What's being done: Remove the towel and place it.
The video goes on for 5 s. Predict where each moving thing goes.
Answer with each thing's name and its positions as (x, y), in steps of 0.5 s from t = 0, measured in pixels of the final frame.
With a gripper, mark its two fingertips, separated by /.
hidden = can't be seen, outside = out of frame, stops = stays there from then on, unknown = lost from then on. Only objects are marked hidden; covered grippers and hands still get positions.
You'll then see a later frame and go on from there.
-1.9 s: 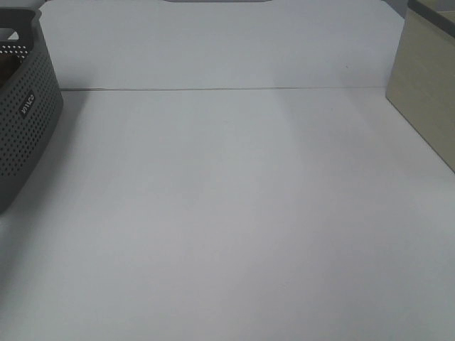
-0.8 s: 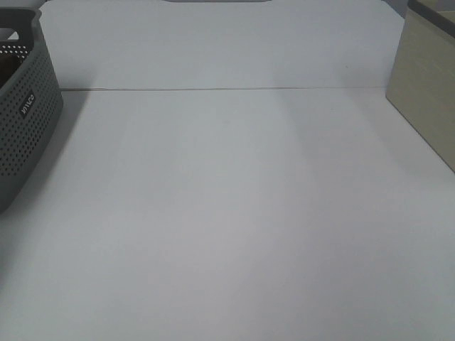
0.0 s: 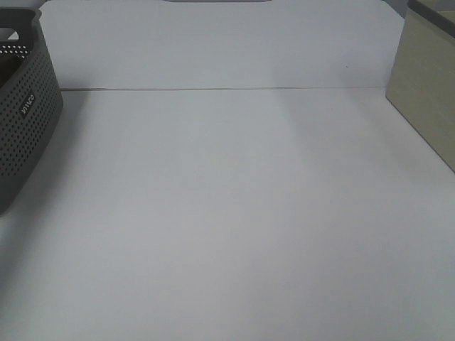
brown towel: (6, 70) (4, 69) (13, 66) (59, 48) (85, 60) (103, 60) (113, 64) (122, 67) (132, 71) (135, 58) (138, 46)
right gripper: outside outside outside outside (338, 126)/(368, 78) (241, 88)/(263, 52) (220, 97)/(235, 71) (204, 109)/(213, 92) (188, 121)/(191, 114) outside outside

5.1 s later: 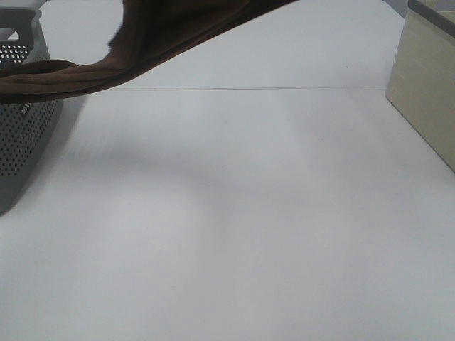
brown towel: (139, 44) (224, 74) (199, 82) (202, 65) (205, 51) (209, 53) (210, 53) (216, 55) (228, 59) (230, 59) (210, 63)

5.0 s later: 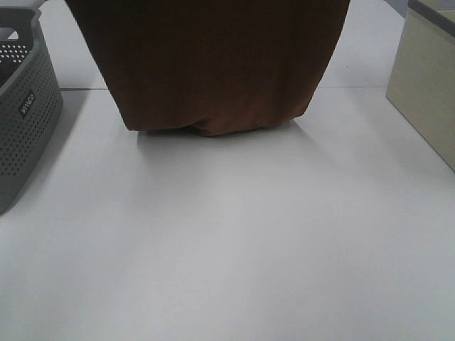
brown towel: (210, 63) (194, 84) (218, 123) (224, 222) (222, 249) stops
left gripper: outside outside outside outside outside outside outside outside (118, 272)/(189, 310) (109, 220)/(171, 242) (99, 169)/(153, 175)
right gripper: outside outside outside outside outside outside outside outside (376, 257)/(443, 253) (352, 199)/(408, 199) (328, 141)/(374, 145)

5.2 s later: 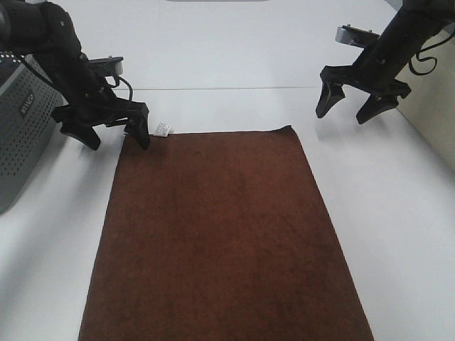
brown towel: (224, 250) (224, 250) (224, 250) (224, 250) (224, 250) (224, 250) (224, 247) (227, 235) (230, 220) (230, 215) (230, 219)
left gripper: (95, 148)/(146, 148) (96, 153)/(146, 152) (98, 152)/(148, 151) (107, 152)/(153, 149) (121, 152)/(158, 149) (139, 152)/(157, 151) (153, 149)/(157, 148) (156, 121)/(159, 120) (159, 85)/(164, 83) (163, 80)/(168, 78) (167, 91)/(171, 89)
right gripper: (318, 117)/(360, 123) (301, 135)/(341, 140) (284, 139)/(323, 143) (271, 139)/(309, 141) (264, 139)/(298, 140) (277, 141)/(293, 142) (286, 138)/(289, 138) (284, 109)/(288, 109) (284, 70)/(288, 71) (286, 60)/(290, 61) (286, 69)/(290, 70)

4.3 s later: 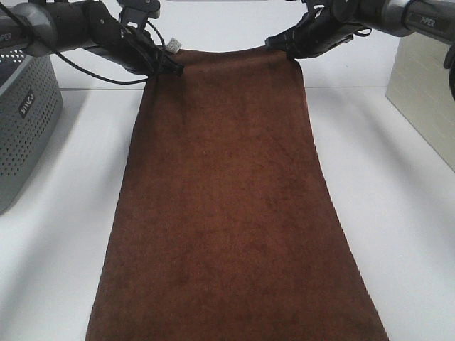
brown towel: (230, 213) (230, 218) (230, 222) (231, 227) stops
left gripper: (162, 77)/(166, 75) (166, 87)/(170, 85) (170, 96)/(174, 94) (173, 95)/(177, 92) (173, 95)/(177, 93) (173, 102)/(177, 99) (171, 114)/(176, 112) (164, 113)/(170, 111) (159, 96)/(167, 94) (130, 55)/(159, 57) (91, 28)/(139, 33)
right gripper: (287, 57)/(290, 58) (286, 66)/(290, 67) (287, 74)/(291, 76) (294, 77)/(298, 79) (287, 84)/(296, 88) (287, 79)/(306, 83) (287, 73)/(318, 75) (287, 77)/(319, 79) (289, 71)/(321, 72) (312, 41)/(350, 43) (340, 14)/(385, 17)

